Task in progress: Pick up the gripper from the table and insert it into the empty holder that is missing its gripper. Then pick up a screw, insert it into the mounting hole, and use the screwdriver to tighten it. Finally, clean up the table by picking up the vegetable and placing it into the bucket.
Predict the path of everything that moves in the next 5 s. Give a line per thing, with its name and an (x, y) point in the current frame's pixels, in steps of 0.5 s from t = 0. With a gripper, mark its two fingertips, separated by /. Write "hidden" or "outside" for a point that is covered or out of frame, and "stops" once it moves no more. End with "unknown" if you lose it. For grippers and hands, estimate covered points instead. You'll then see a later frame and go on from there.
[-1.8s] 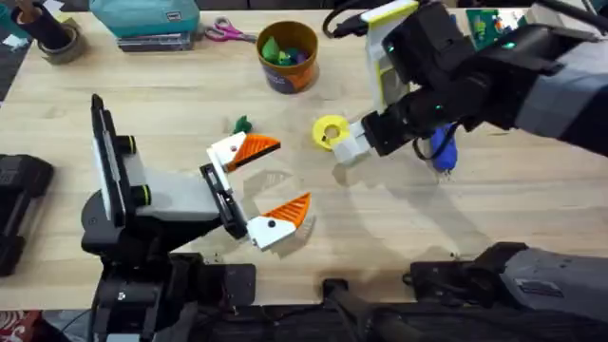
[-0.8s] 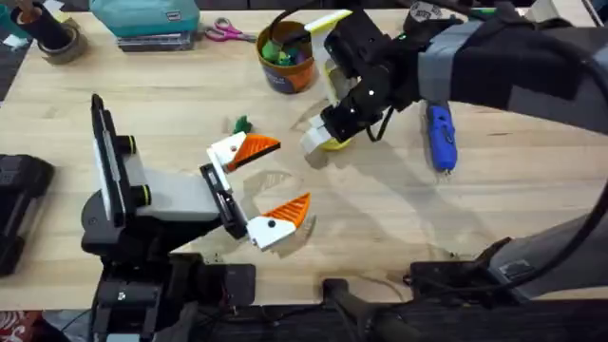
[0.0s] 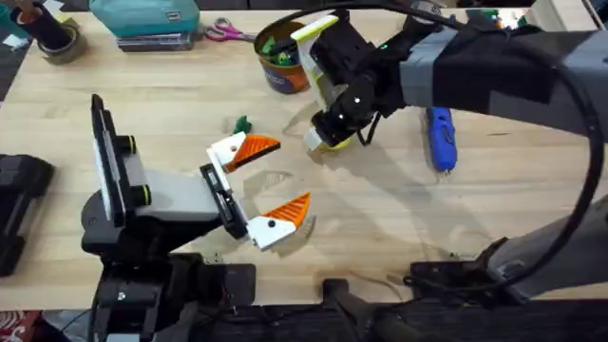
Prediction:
robot's right gripper: (317, 141)/(330, 132) (316, 142)/(325, 135) (318, 140)/(324, 136) (320, 139)/(326, 135) (318, 142)/(322, 138) (320, 140)/(320, 140) (321, 112)/(321, 112) (327, 72)/(327, 72) (312, 82)/(312, 82) (285, 75)/(285, 75) (235, 97)/(235, 97)

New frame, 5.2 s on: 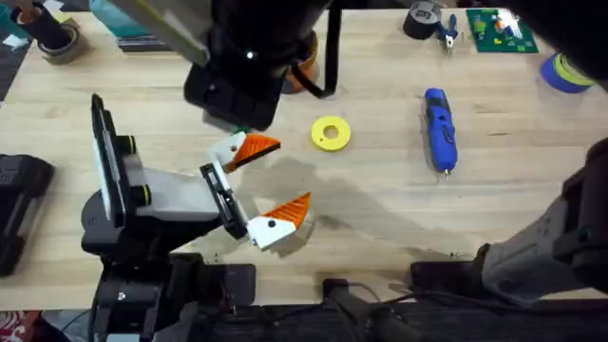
robot's right gripper: (226, 110)/(226, 110) (223, 125)/(223, 125) (223, 125)/(223, 125) (223, 126)/(223, 126) (226, 133)/(226, 133) (224, 139)/(224, 139) (222, 138)/(222, 138) (225, 139)/(225, 139) (227, 144)/(227, 144) stops

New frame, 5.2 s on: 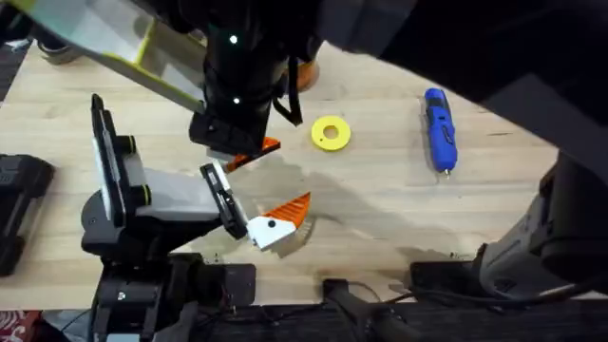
small black screw: hidden hidden hidden hidden hidden hidden (234, 148) (234, 148) (234, 148) (234, 148) (241, 163)
robot's left gripper: (282, 147)/(309, 193) (282, 147)/(309, 193) (282, 147)/(309, 193) (282, 147)/(309, 193) (282, 147)/(309, 193) (282, 148)/(309, 193) (282, 148)/(309, 193) (282, 148)/(309, 193) (282, 148)/(309, 193) (282, 148)/(309, 193) (292, 164)/(298, 174)
robot's right gripper: (226, 144)/(226, 144) (230, 148)/(230, 148) (233, 152)/(233, 152) (233, 152)/(233, 152) (230, 172)/(247, 116) (229, 170)/(246, 113) (266, 131)/(290, 68) (333, 157)/(326, 87) (362, 155)/(344, 90) (353, 145)/(338, 92) (355, 146)/(342, 97)

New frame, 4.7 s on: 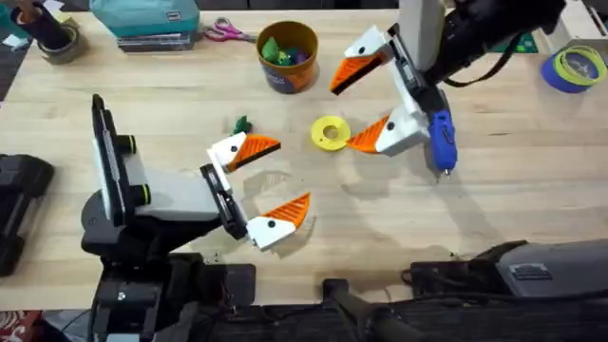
small black screw: (234, 148) (246, 173) stops
blue electric screwdriver: (441, 131) (441, 131) (441, 131) (441, 131) (441, 131) (441, 131) (441, 131) (442, 123) (443, 114) (443, 104) (457, 27)
robot's left gripper: (282, 148)/(309, 193) (295, 169)/(295, 169) stops
robot's right gripper: (351, 146)/(337, 95) (357, 146)/(344, 97) (361, 84)/(384, 53) (429, 54)/(477, 47) (434, 87)/(478, 93) (424, 110)/(465, 116) (421, 116)/(461, 118) (417, 122)/(456, 122) (433, 121)/(433, 121) (435, 109)/(435, 109) outside

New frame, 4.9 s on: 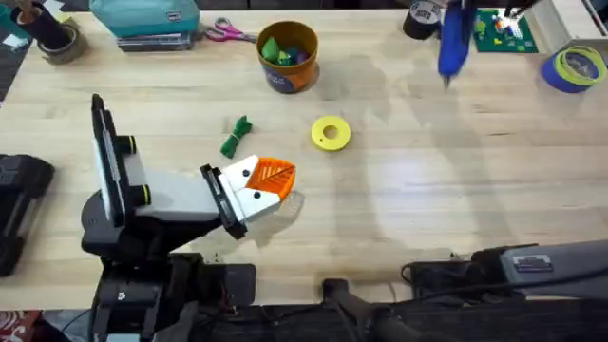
blue electric screwdriver: (457, 27) hidden hidden hidden (244, 14) (229, 33) (212, 49) (207, 54) (201, 59) (195, 64) (194, 68)
robot's right gripper: outside outside outside outside outside outside outside outside (142, 16)/(142, 16) (149, 38)/(149, 38) (159, 67)/(159, 67)

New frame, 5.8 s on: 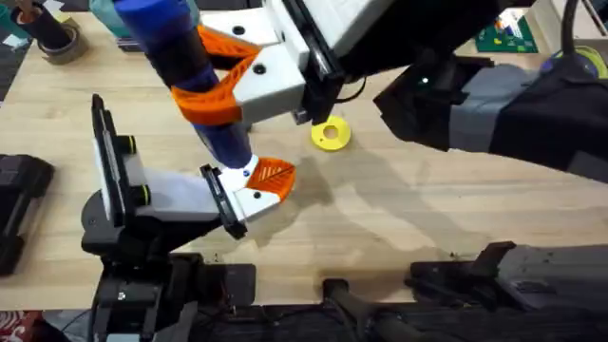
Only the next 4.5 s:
blue electric screwdriver: (191, 75) (189, 79) (192, 84) stops
robot's right gripper: (163, 85)/(163, 85) (165, 91)/(165, 91) (172, 99)/(172, 99) (174, 101)/(174, 101) (176, 103)/(176, 103) (176, 103)/(176, 103) (176, 103)/(176, 103) (177, 103)/(177, 103) (177, 103)/(177, 103) (174, 96)/(174, 96)

